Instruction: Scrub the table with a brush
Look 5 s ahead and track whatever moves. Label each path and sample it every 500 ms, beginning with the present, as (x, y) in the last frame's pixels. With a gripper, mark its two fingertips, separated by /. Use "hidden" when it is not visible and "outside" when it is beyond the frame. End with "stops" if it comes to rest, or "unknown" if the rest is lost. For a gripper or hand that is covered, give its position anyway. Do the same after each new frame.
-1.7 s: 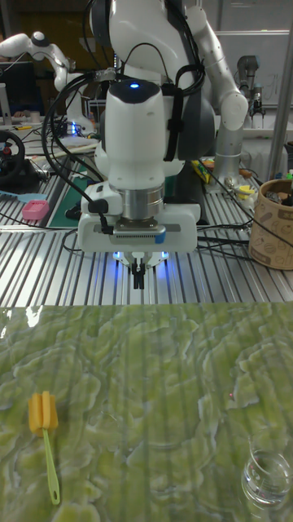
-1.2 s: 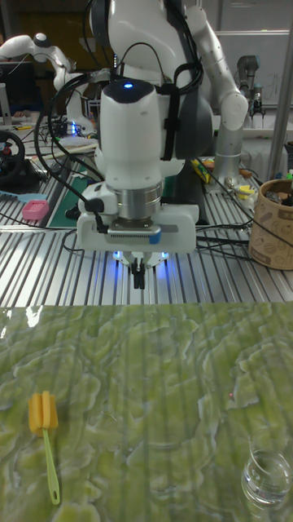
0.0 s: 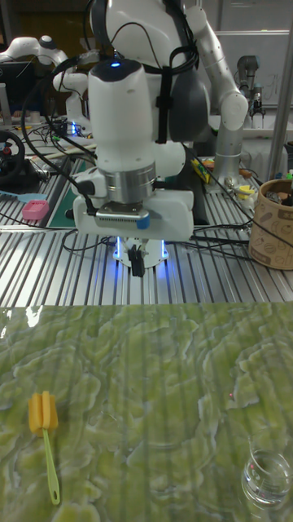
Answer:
black two-finger robot gripper: (136, 275)/(141, 276) (127, 282)/(133, 283) (120, 290)/(126, 291) (116, 302)/(122, 303) (113, 309)/(119, 310) (110, 314)/(116, 315) (107, 319)/(113, 321) (105, 323)/(111, 325) (89, 343)/(95, 345) (74, 361)/(81, 363) (67, 370)/(73, 372)

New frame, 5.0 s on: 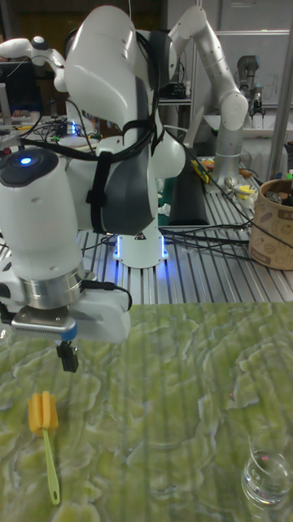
black two-finger robot gripper: (67, 370)/(73, 372) (61, 377)/(75, 379) (55, 384)/(76, 385) (49, 391)/(78, 392) (43, 398)/(79, 399) (38, 405)/(80, 406) (32, 411)/(82, 413) (28, 419)/(81, 420) (25, 430)/(77, 430) (24, 435)/(76, 434) (25, 439)/(76, 439)

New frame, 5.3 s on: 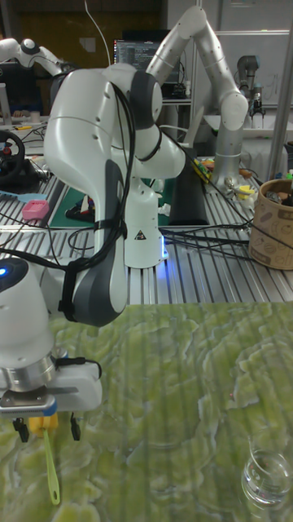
yellow sponge brush with green handle: (46, 441) (46, 441) (46, 441) (46, 441) (46, 441) (46, 441) (47, 441) (50, 442) (53, 443) (60, 440) (66, 437)
black two-finger robot gripper: (25, 441)/(76, 440) (24, 443)/(76, 442) (27, 447)/(78, 448) (28, 454)/(79, 454) (26, 456)/(78, 455) (27, 457)/(76, 455) (34, 457)/(69, 456) (47, 456)/(56, 456) (48, 456)/(55, 456) (54, 453)/(61, 454) (61, 450)/(68, 451)

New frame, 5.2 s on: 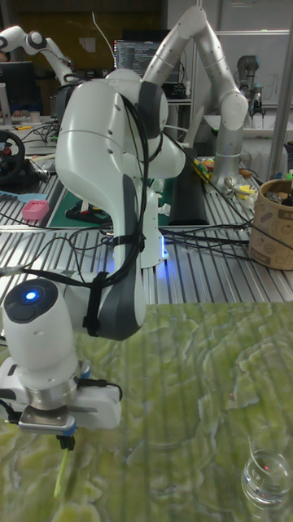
yellow sponge brush with green handle: (69, 435) (81, 432) (89, 433) (96, 433) (105, 432) (114, 432) (122, 429) (130, 433) (135, 442) (132, 445) (126, 445)
black two-finger robot gripper: (64, 449)/(71, 450) (75, 445)/(82, 446) (83, 446)/(90, 447) (90, 446)/(96, 447) (99, 445)/(105, 447) (107, 444)/(114, 446) (116, 441)/(122, 443) (123, 446)/(130, 448) (128, 454)/(134, 457) (125, 457)/(131, 460) (120, 458)/(126, 461)

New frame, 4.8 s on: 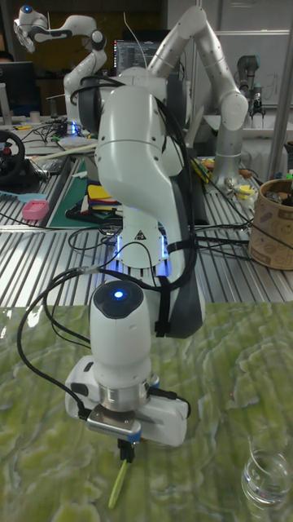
yellow sponge brush with green handle: (130, 446) (121, 443) (111, 439) (98, 433) (91, 432) (83, 432) (86, 432) (107, 430) (117, 430) (119, 430) (122, 431)
black two-finger robot gripper: (123, 460)/(130, 462) (115, 456)/(122, 458) (105, 452)/(112, 454) (92, 447)/(98, 449) (85, 446)/(91, 448) (77, 446)/(83, 448) (80, 446)/(87, 448) (102, 444)/(109, 446) (110, 442)/(121, 445) (109, 440)/(126, 445) (107, 437)/(132, 445)

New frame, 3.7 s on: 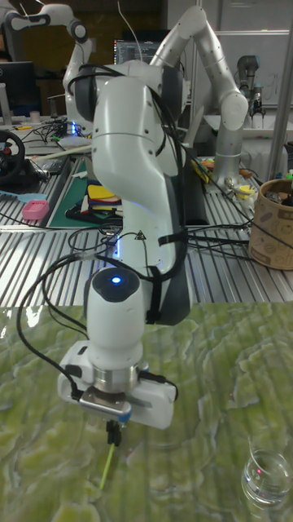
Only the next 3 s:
yellow sponge brush with green handle: (116, 430) (118, 430) (120, 430) (123, 431) (125, 431) (127, 431) (130, 432)
black two-finger robot gripper: (110, 444)/(117, 445) (109, 441)/(123, 445) (108, 439)/(128, 445) (107, 436)/(134, 445) (106, 434)/(140, 445) (105, 431)/(145, 445) (103, 429)/(151, 444)

